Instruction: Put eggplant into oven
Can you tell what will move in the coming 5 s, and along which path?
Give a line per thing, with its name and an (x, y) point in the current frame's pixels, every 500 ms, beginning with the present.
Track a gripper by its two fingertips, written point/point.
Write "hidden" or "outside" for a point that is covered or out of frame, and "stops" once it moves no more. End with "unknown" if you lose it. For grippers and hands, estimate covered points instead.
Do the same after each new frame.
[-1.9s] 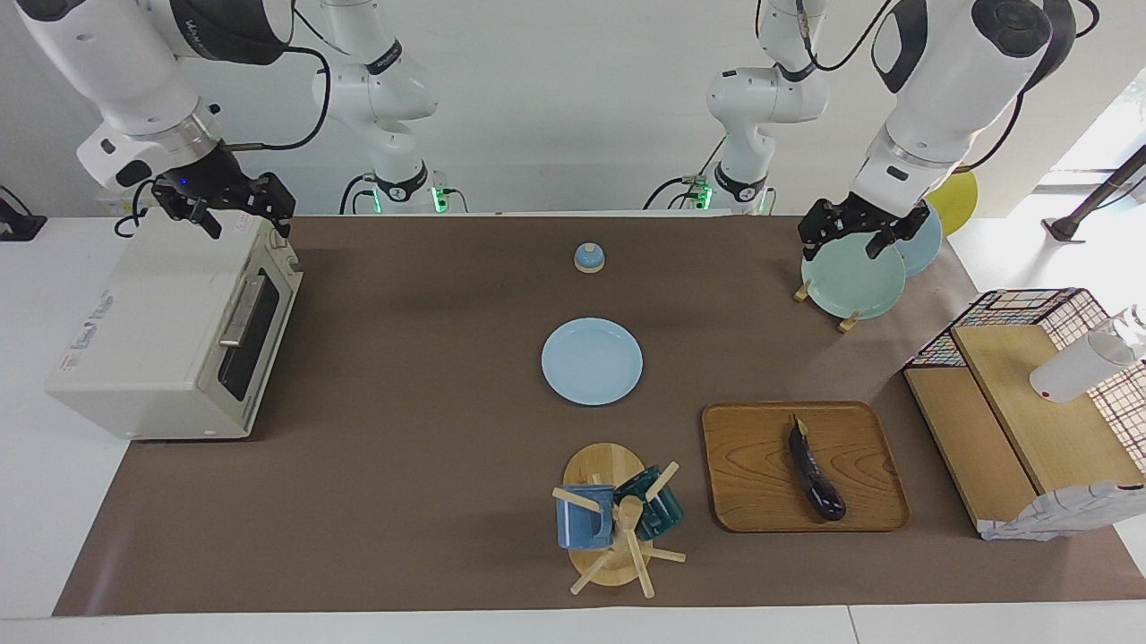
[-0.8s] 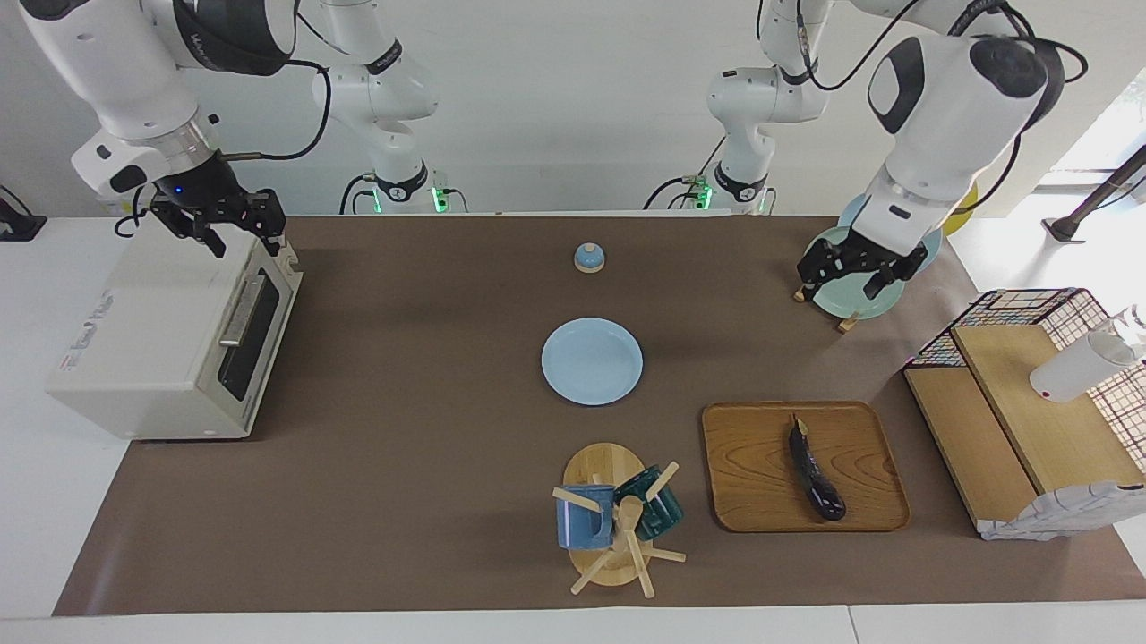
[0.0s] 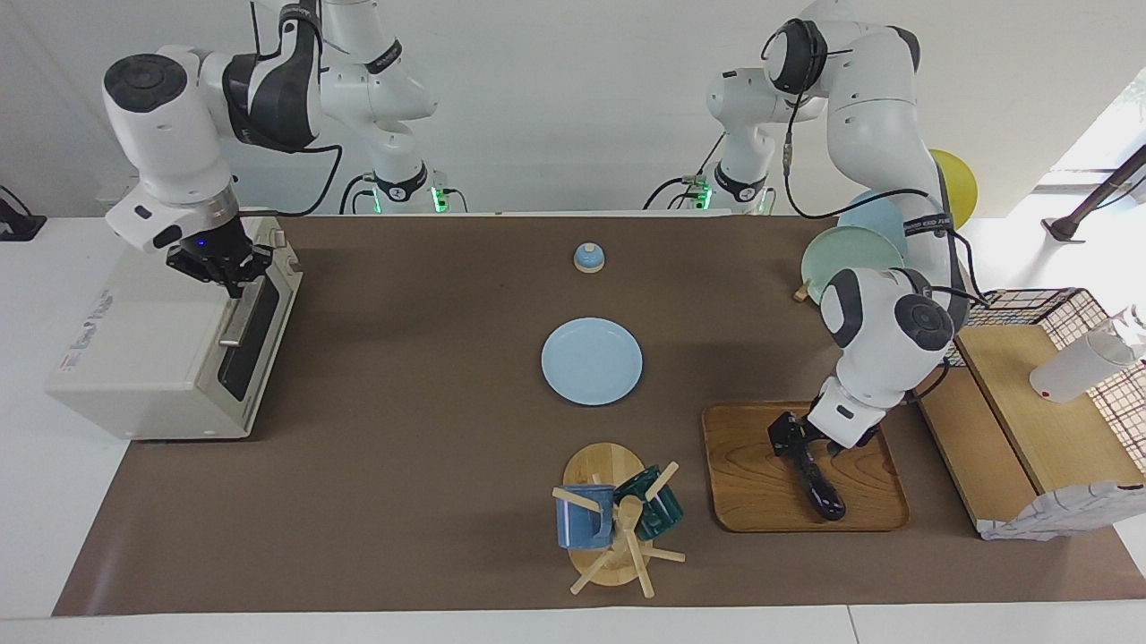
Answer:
dark purple eggplant: (815, 472) (815, 472) (815, 472) (812, 467) (767, 386) (625, 341) (587, 338) (586, 345) stops
oven door with glass window: (256, 333) (256, 333) (260, 334) (276, 341) (299, 354) (311, 361) stops
robot's left gripper: (783, 452)/(833, 452) (782, 451)/(833, 456) (777, 450)/(822, 455) (794, 449)/(811, 451) (755, 361)/(772, 363) (606, 323)/(621, 325) (571, 324)/(586, 325) (569, 333)/(584, 334) (570, 336)/(603, 338) (698, 335)/(751, 336) (767, 302)/(825, 301)
robot's right gripper: (234, 294)/(235, 294) (234, 313)/(235, 313) (242, 320)/(242, 320) (312, 339)/(313, 339) (351, 365)/(352, 365) (360, 375)/(361, 375) (380, 375)/(381, 375) (375, 370)/(391, 368) (349, 340)/(380, 336) (395, 338)/(437, 332) (546, 340)/(597, 337)

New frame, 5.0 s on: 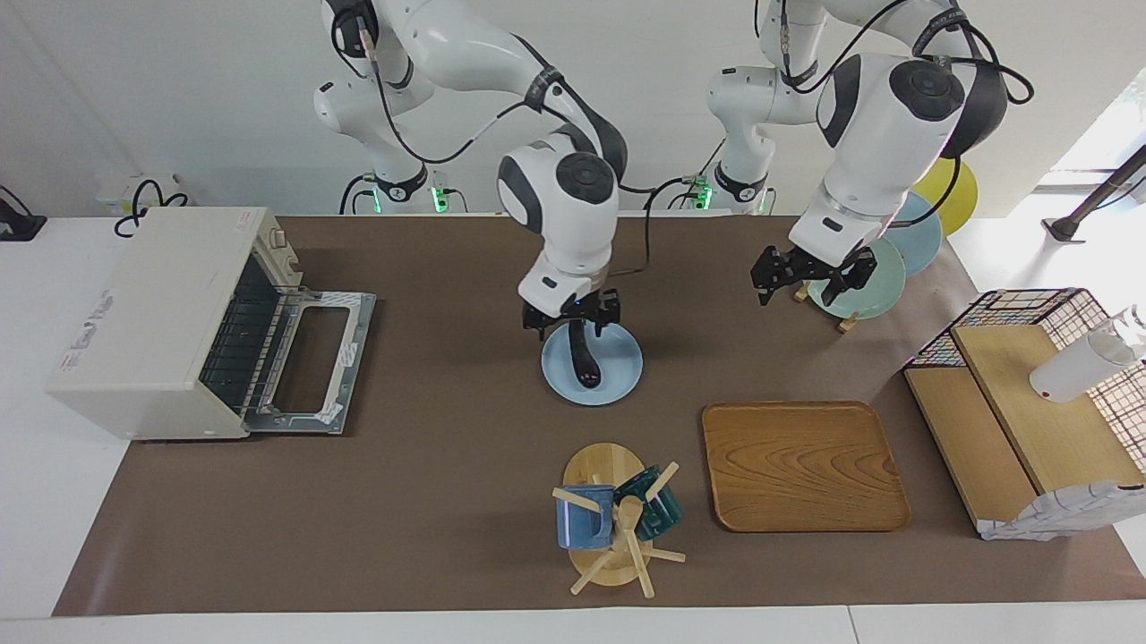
dark purple eggplant: (582, 351) (582, 351) (582, 351) (582, 342) (500, 336) (376, 334) (271, 333) (236, 337) (232, 333) (258, 328) (256, 329)
light blue plate: (591, 360) (591, 360) (591, 360) (588, 357) (523, 348) (399, 332) (294, 331) (258, 335) stops
robot's left gripper: (767, 302)/(825, 301) (772, 272)/(830, 271) (792, 255)/(849, 253) (789, 256)/(846, 255) (789, 255)/(846, 255) (794, 249)/(851, 248) (794, 249)/(851, 248) (794, 249)/(851, 248) (794, 249)/(851, 248) (803, 250)/(859, 248) (816, 251)/(873, 248)
robot's right gripper: (546, 340)/(597, 337) (604, 343)/(651, 338) (617, 350)/(650, 345) (631, 353)/(635, 353) (587, 343)/(588, 343) (440, 323)/(442, 323) (340, 323)/(342, 323) (287, 330)/(289, 330) (285, 329)/(304, 328) (347, 338)/(356, 338) (388, 364)/(388, 364)

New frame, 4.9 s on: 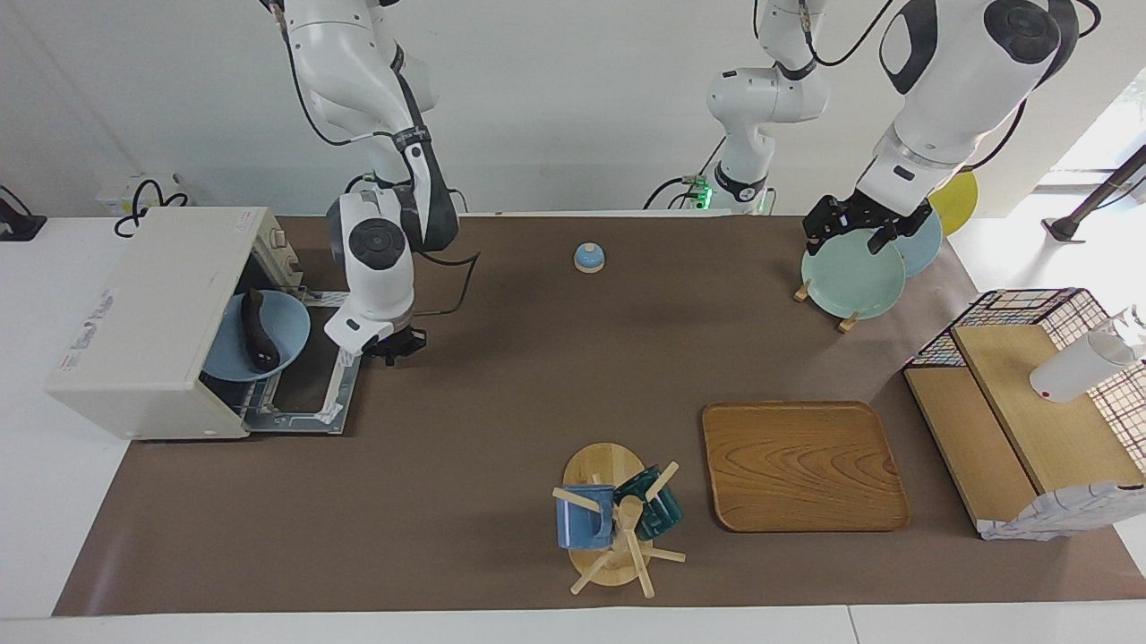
light blue plate: (254, 334) (254, 334) (254, 334) (253, 334) (249, 333) (226, 333) (208, 333) stops
oven door with glass window: (312, 361) (312, 361) (312, 361) (311, 361) (306, 359) (278, 344) (258, 334) stops
robot's right gripper: (388, 363)/(389, 363) (369, 365)/(370, 365) (363, 366)/(363, 366) (362, 367)/(363, 367) (361, 366)/(361, 366) (315, 332)/(315, 332) (234, 308)/(235, 308) (238, 258)/(244, 258) (236, 265)/(280, 259) (235, 259)/(302, 251) (228, 253)/(296, 248)

